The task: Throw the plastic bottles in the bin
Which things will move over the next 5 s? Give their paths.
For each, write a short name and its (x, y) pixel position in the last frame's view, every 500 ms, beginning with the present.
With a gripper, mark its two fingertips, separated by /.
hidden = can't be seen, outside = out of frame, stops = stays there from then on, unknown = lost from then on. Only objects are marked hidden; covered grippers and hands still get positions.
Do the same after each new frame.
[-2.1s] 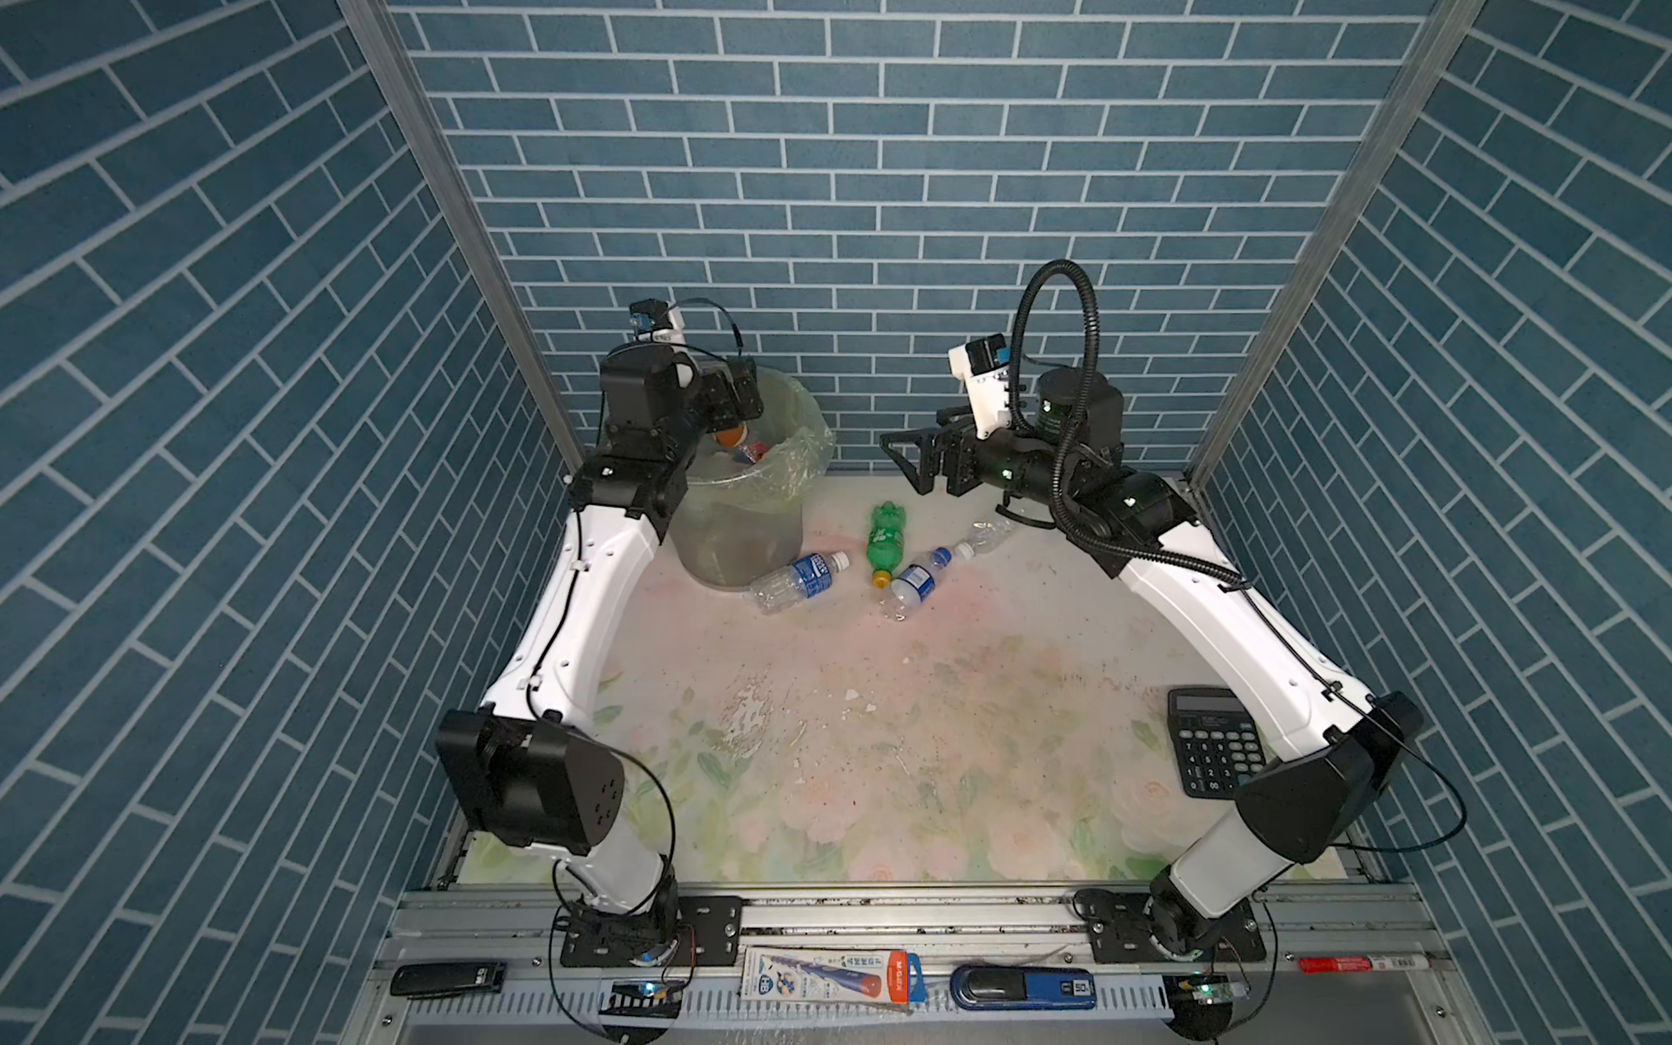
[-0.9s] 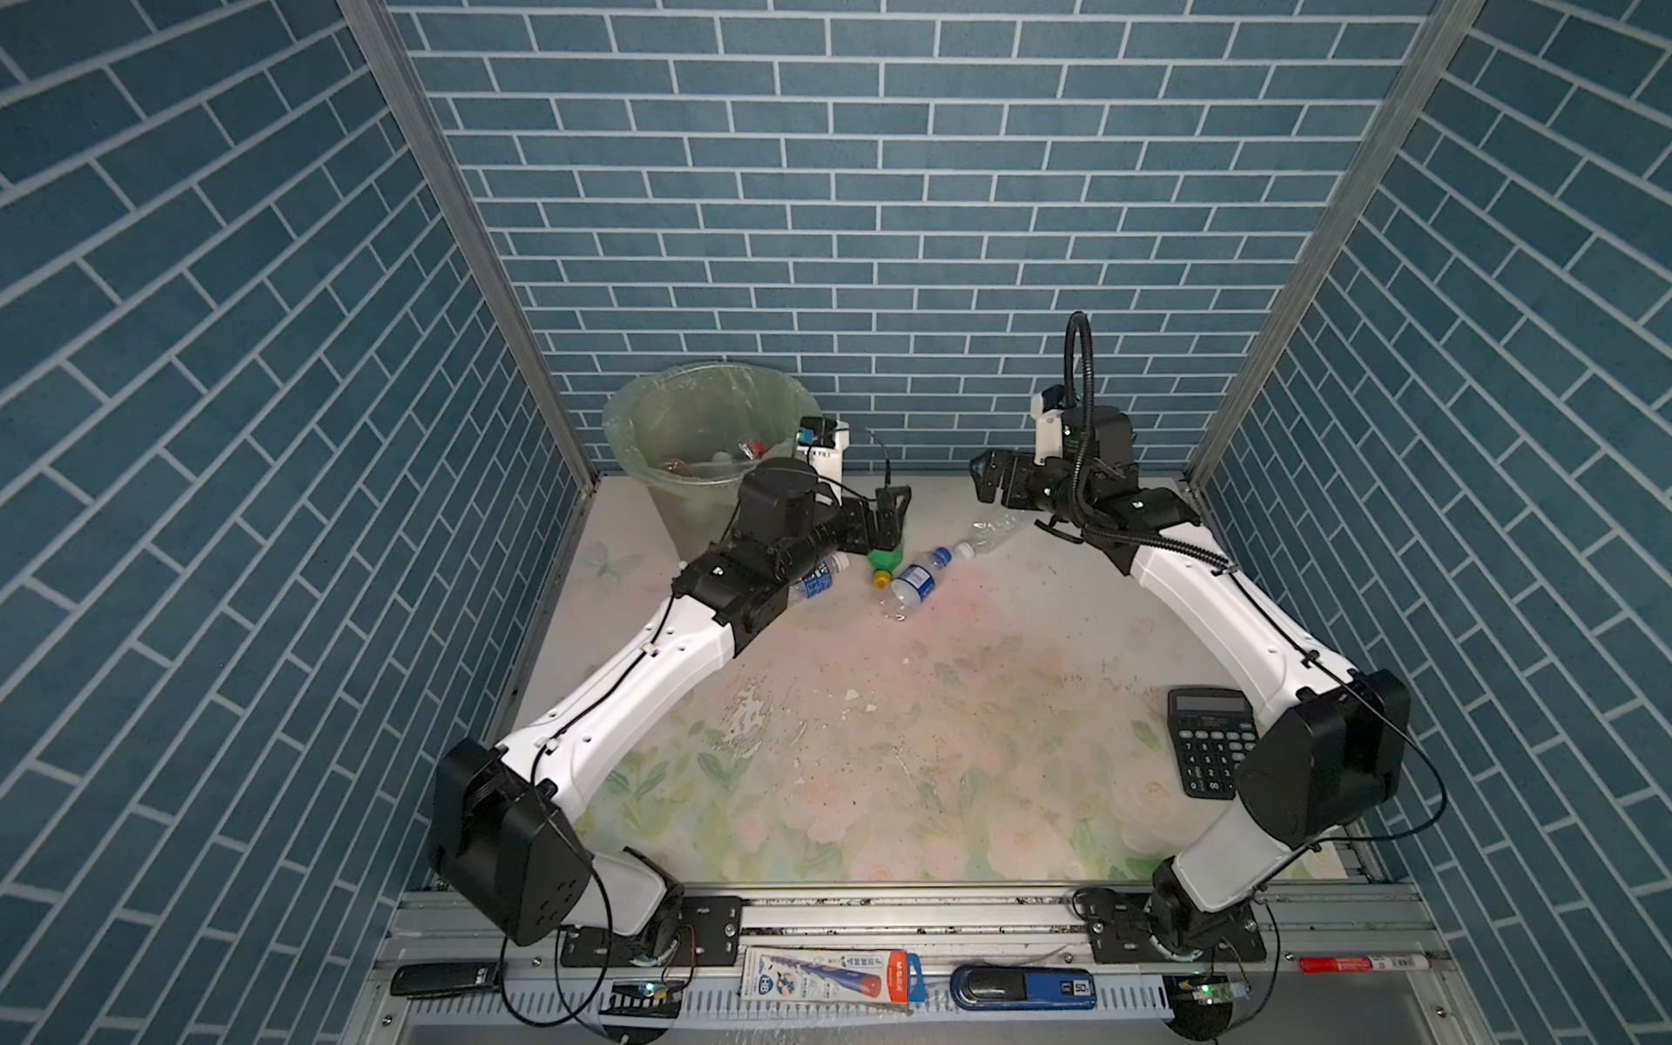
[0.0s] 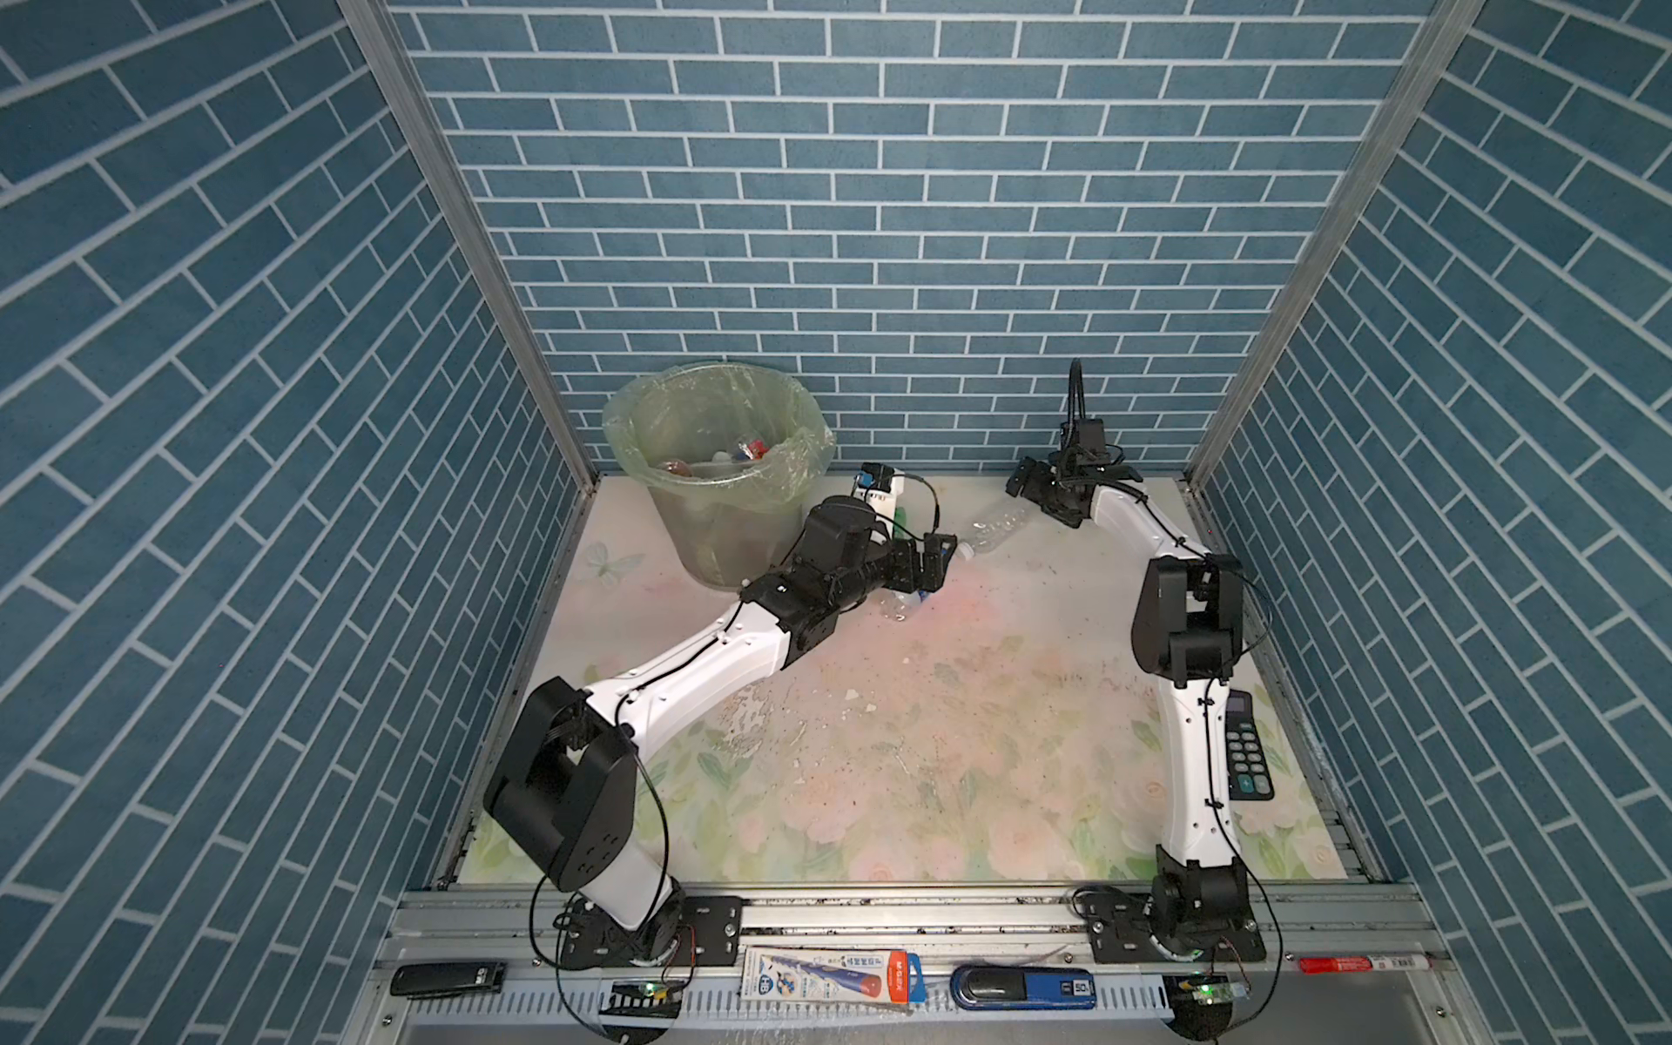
clear unlabeled bottle: (990, 533) (990, 533) (998, 546) (1007, 554) (1016, 562) (1018, 563) (1008, 553) (1002, 551) (986, 553) (946, 520) (888, 433)
robot's left gripper: (897, 532)/(956, 542) (897, 534)/(956, 544) (903, 542)/(963, 553) (895, 560)/(955, 572) (912, 585)/(972, 598) (948, 578)/(1004, 584) (960, 568)/(1012, 566) (978, 568)/(1014, 567) (969, 576)/(1002, 576) (935, 551)/(971, 555) (864, 463)/(904, 469)
robot's right gripper: (1008, 482)/(1051, 506) (994, 501)/(1031, 522) (996, 513)/(1022, 527) (1022, 547)/(1043, 558) (1030, 554)/(1052, 565) (999, 512)/(1021, 522) (986, 504)/(1006, 514) (982, 506)/(1002, 516) (975, 500)/(1008, 518) (983, 485)/(1032, 503) (937, 492)/(990, 478)

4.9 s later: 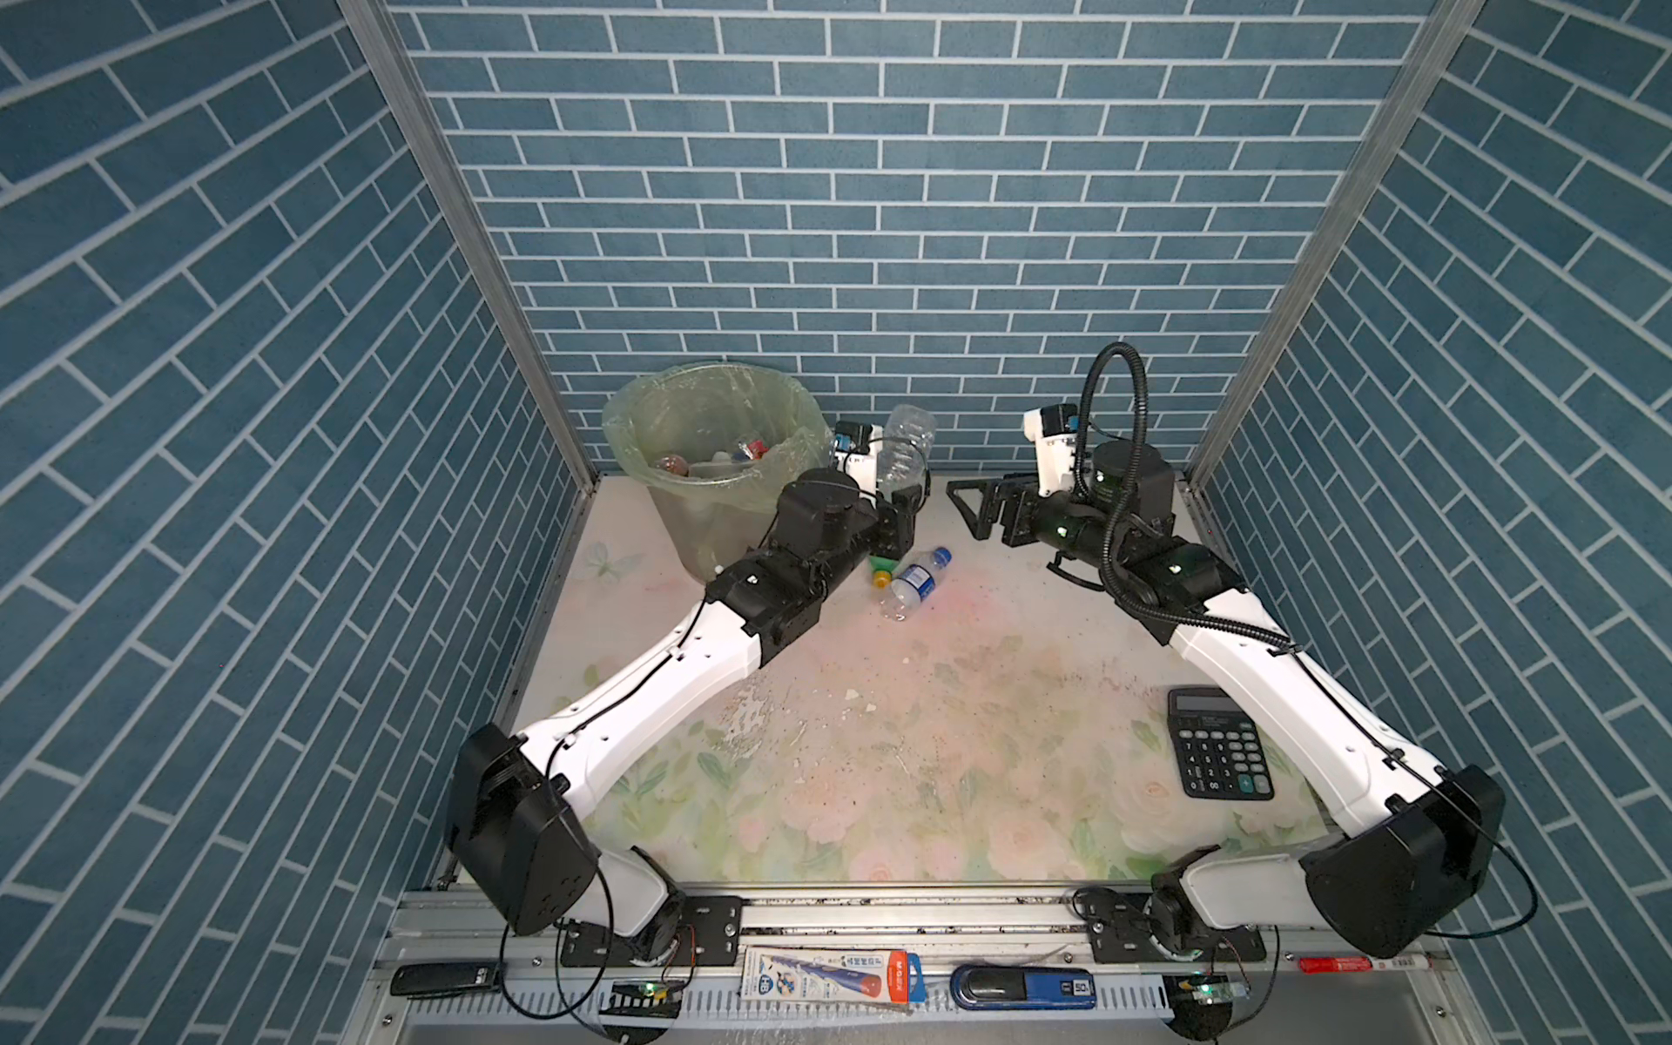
clear unlabeled bottle: (904, 457) (823, 337) (726, 246) hidden hidden hidden (716, 465) stops
robot's left gripper: (880, 486)/(920, 492) (798, 370)/(844, 377) (706, 285)/(758, 289) (714, 394)/(780, 385) (716, 382)/(785, 373) (789, 439)/(857, 438) (831, 560)/(893, 559) (820, 597)/(880, 585) (809, 614)/(869, 604) (824, 622)/(882, 615) (830, 608)/(889, 599)
robot's right gripper: (951, 487)/(1004, 480) (902, 480)/(954, 446) (881, 475)/(933, 443) (880, 476)/(931, 444) (882, 473)/(934, 443) (930, 474)/(988, 471) (923, 545)/(975, 555) (900, 570)/(948, 582) (894, 581)/(936, 590) (914, 596)/(944, 602) (933, 611)/(962, 613)

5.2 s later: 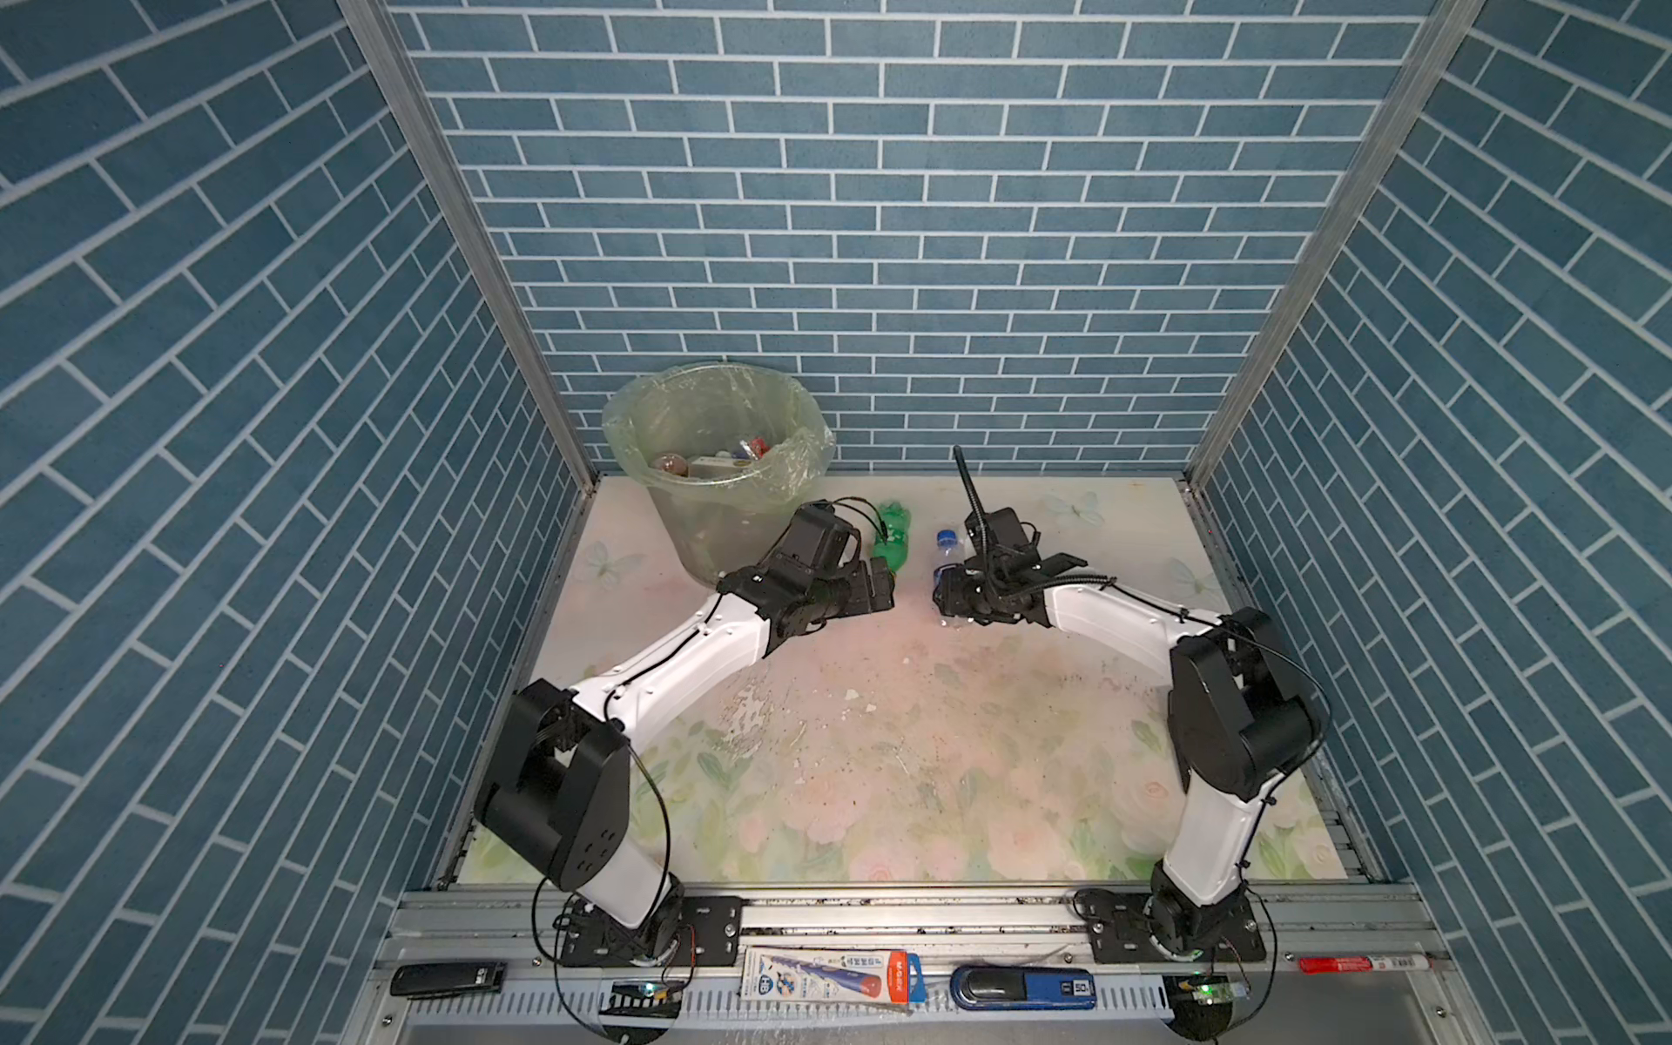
blue-label bottle with blue cap: (948, 575) (935, 536) (917, 528) (896, 541) (893, 544) (883, 538) (825, 480) (767, 422) (726, 396) (703, 405) hidden
robot's left gripper: (833, 594)/(893, 583) (840, 559)/(900, 540) (846, 519)/(897, 489) (871, 513)/(909, 486) (880, 500)/(899, 487) (878, 498)/(894, 489) (838, 455)/(857, 448) (742, 315)/(768, 309) (616, 198)/(651, 192) (634, 290)/(697, 274) (639, 325)/(715, 302)
robot's right gripper: (935, 597)/(963, 599) (921, 566)/(950, 565) (902, 560)/(928, 554) (885, 572)/(910, 564) (886, 577)/(911, 568) (884, 579)/(910, 568) (880, 571)/(929, 550) (879, 533)/(932, 505) (877, 516)/(929, 484) (868, 526)/(919, 496) (867, 526)/(918, 496)

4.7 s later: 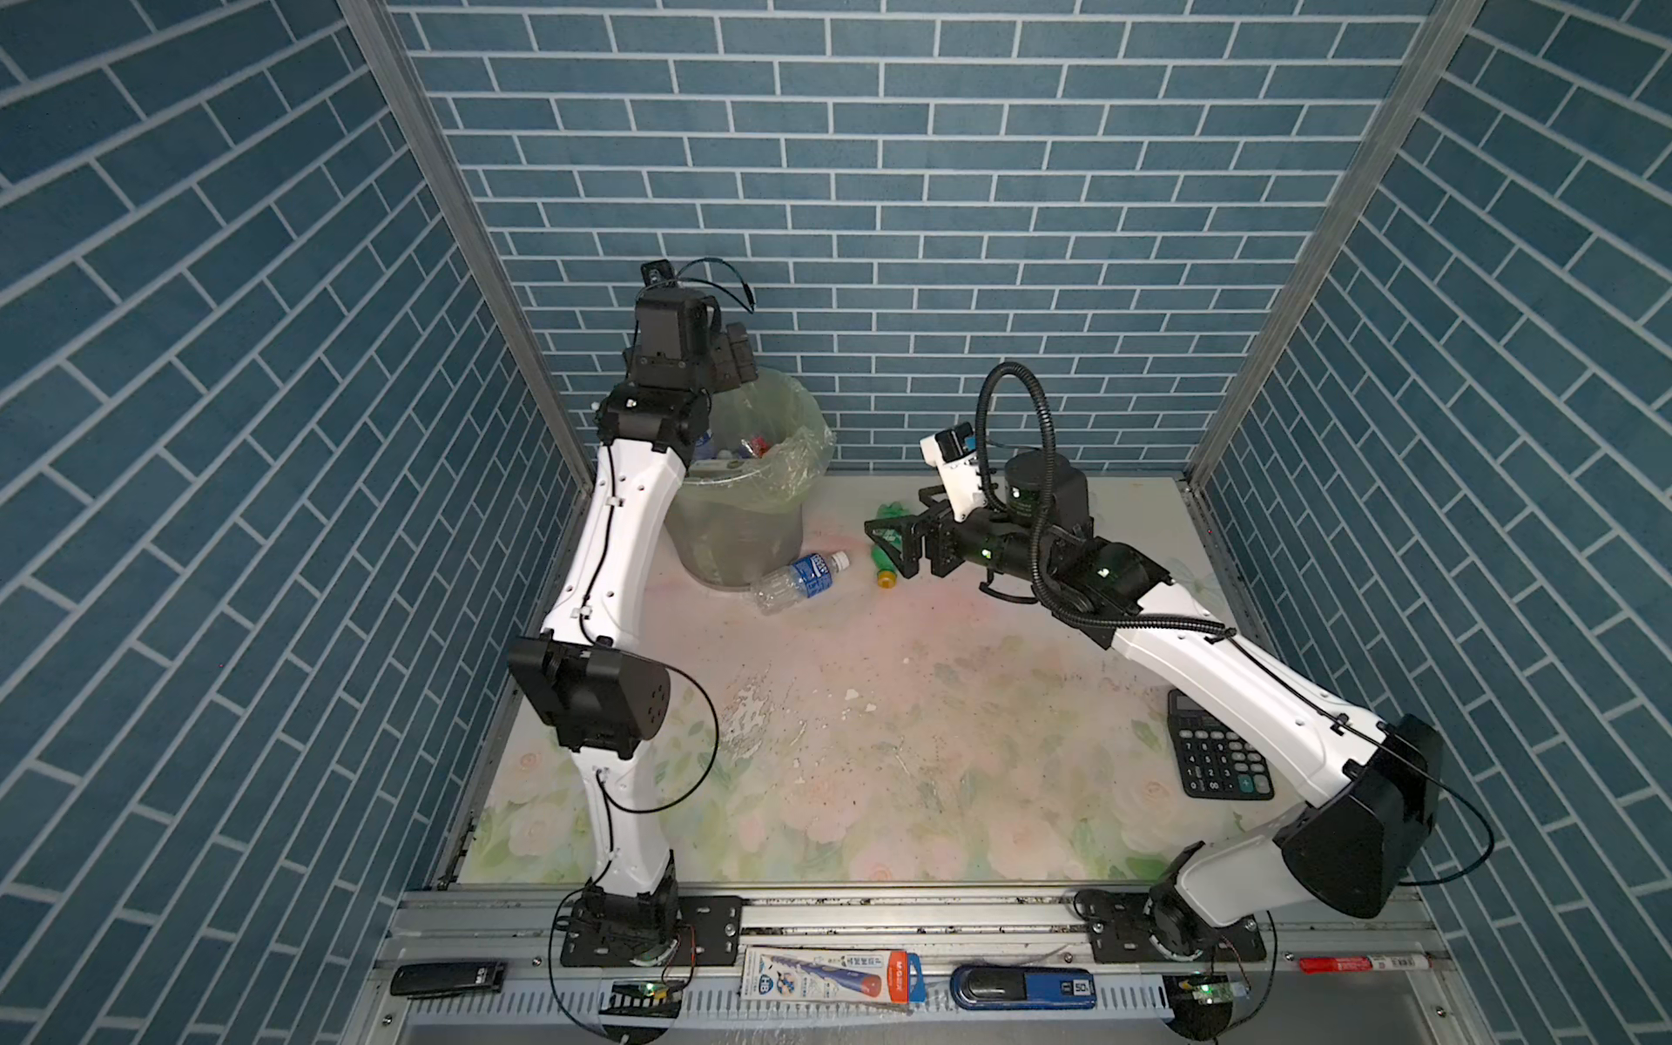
green bottle with yellow cap: (891, 541) (891, 541) (891, 541) (891, 541) (891, 541) (891, 541) (891, 541) (883, 541) (920, 534) (946, 516) (953, 537)
robot's left gripper: (660, 354)/(731, 338) (652, 323)/(729, 302) (734, 394)/(808, 379) (780, 494)/(854, 491) (823, 576)/(890, 579) (822, 583)/(887, 584) (811, 589)/(875, 587) (816, 585)/(881, 583) (829, 583)/(892, 575) (878, 550)/(929, 526) (899, 532)/(947, 506)
robot's right gripper: (867, 526)/(918, 496) (867, 525)/(919, 495) (884, 524)/(942, 502) (927, 560)/(986, 553) (906, 581)/(961, 576) (882, 563)/(923, 562) (876, 583)/(900, 584) (879, 584)/(895, 585) (919, 591)/(937, 590) (946, 567)/(964, 564) (953, 599)/(970, 596)

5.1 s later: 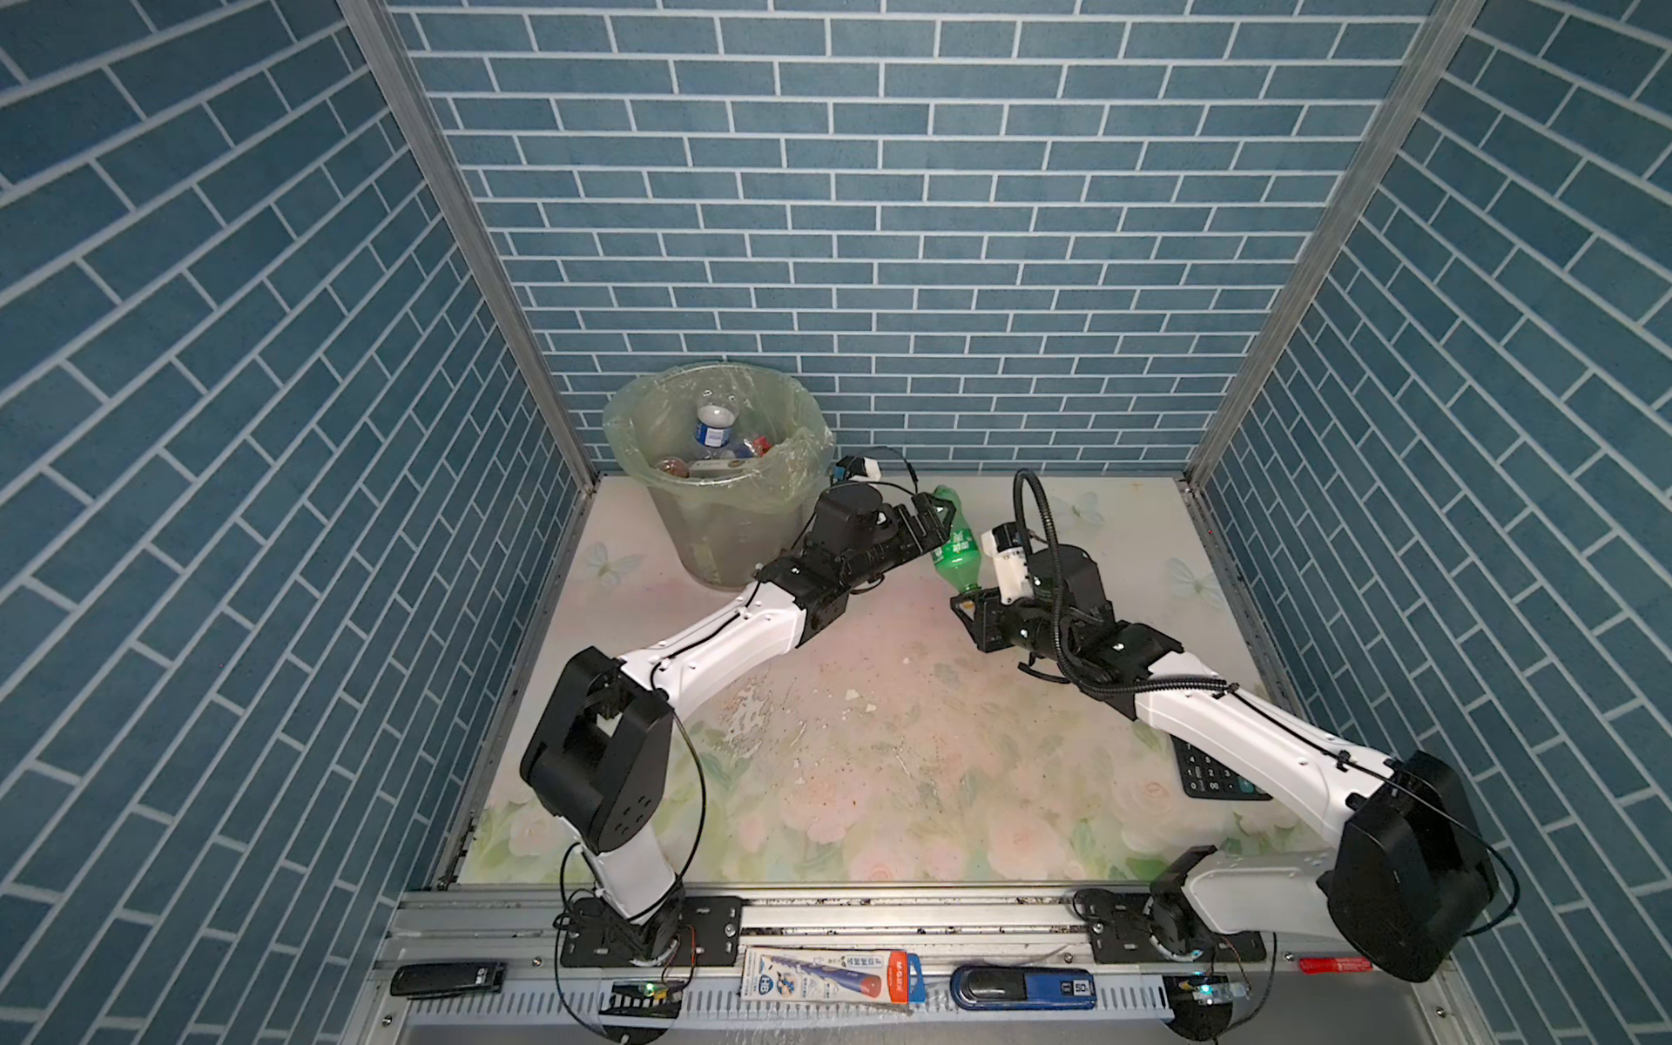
green bottle with yellow cap: (954, 543) (945, 552) (925, 559) (889, 529) (836, 423) (774, 345) (710, 295) (722, 436) (731, 459) stops
robot's left gripper: (905, 533)/(953, 507) (919, 531)/(953, 513) (918, 533)/(947, 519) (870, 497)/(909, 490) (798, 381)/(846, 378) (733, 301)/(791, 303) (647, 230)/(712, 228) (678, 344)/(751, 340) (671, 318)/(752, 308) (737, 411)/(809, 398) (765, 569)/(827, 554)
robot's right gripper: (953, 603)/(970, 599) (941, 610)/(957, 605) (936, 613)/(959, 606) (925, 616)/(974, 601) (892, 548)/(944, 525) (845, 521)/(897, 489) (825, 533)/(877, 501) (823, 533)/(875, 501) (823, 531)/(875, 499) (842, 561)/(894, 531) (881, 556)/(930, 549)

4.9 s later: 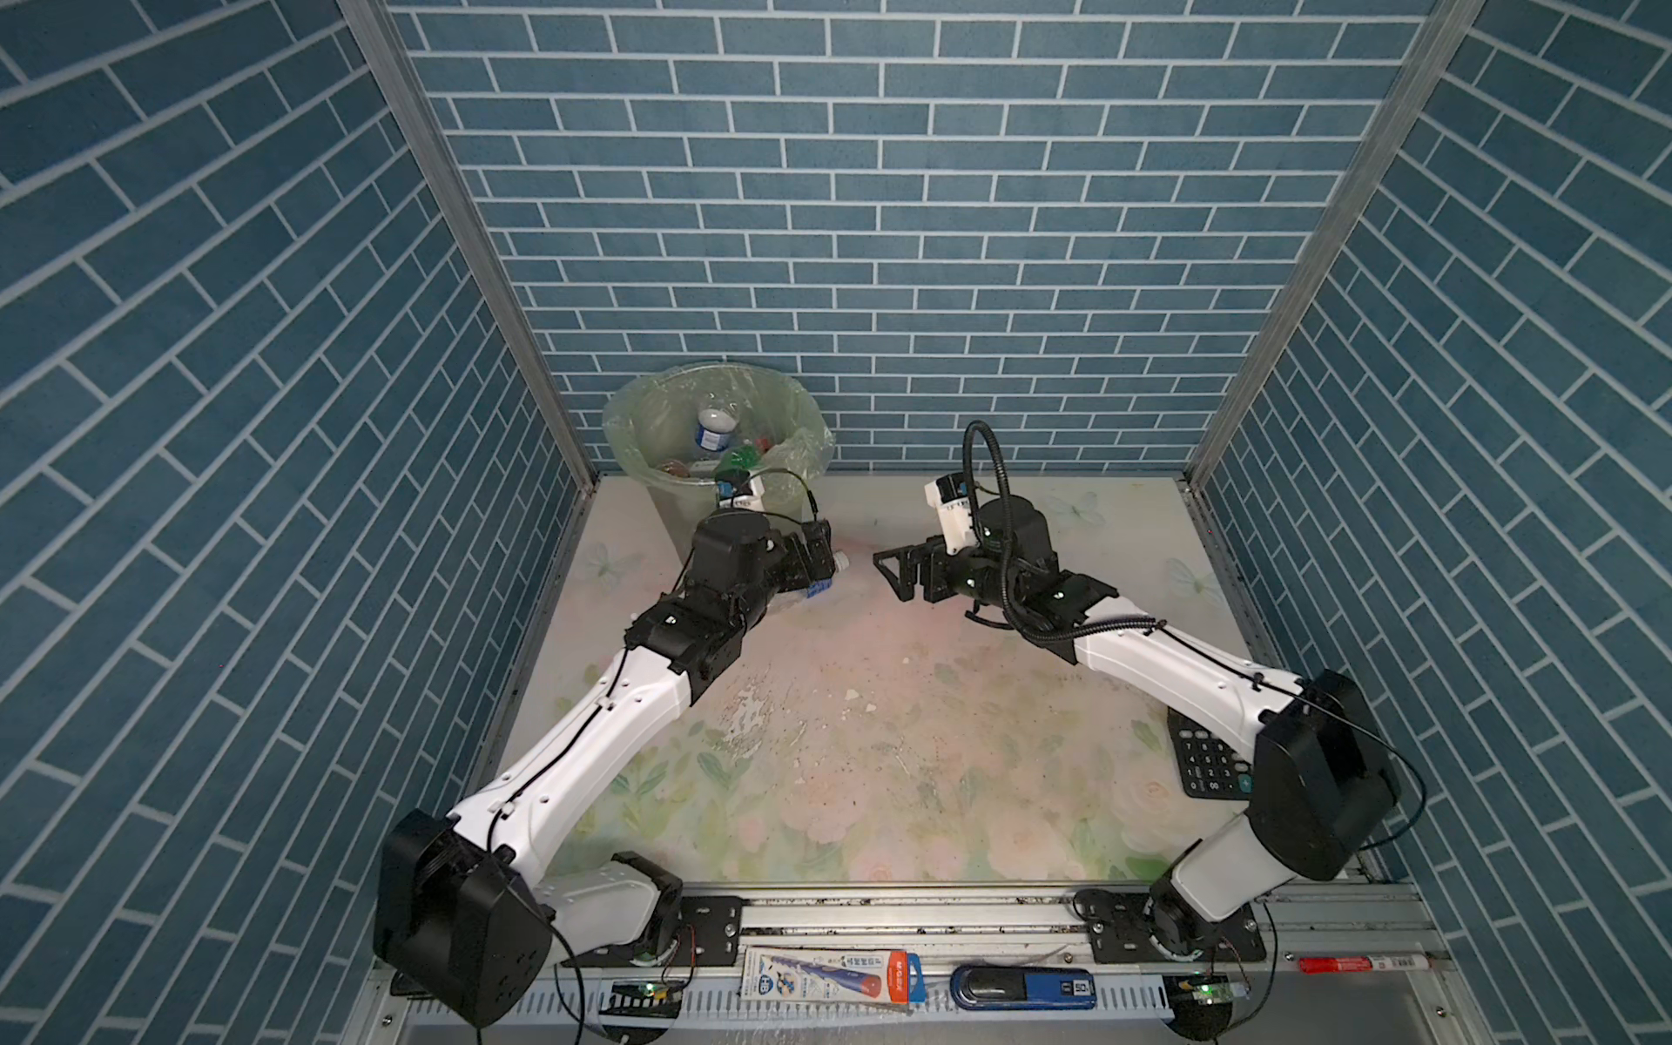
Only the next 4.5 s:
blue-label bottle with white cap: (802, 580) (802, 580) (802, 580) (802, 580) (802, 580) (796, 584) (805, 594) (848, 602) (888, 597) (900, 610)
robot's left gripper: (764, 540)/(828, 527) (763, 608)/(821, 587) (767, 619)/(823, 598) (765, 629)/(821, 608) (762, 628)/(818, 607) (758, 636)/(815, 615) (755, 637)/(812, 616) (769, 646)/(826, 625) (803, 617)/(862, 608) (842, 616)/(899, 619)
robot's right gripper: (877, 557)/(928, 543) (861, 563)/(903, 571) (842, 553)/(874, 571) (819, 537)/(844, 559) (819, 542)/(840, 566) (809, 549)/(827, 569) (820, 554)/(828, 565) (867, 562)/(875, 573) (903, 550)/(915, 559) (907, 564)/(920, 571)

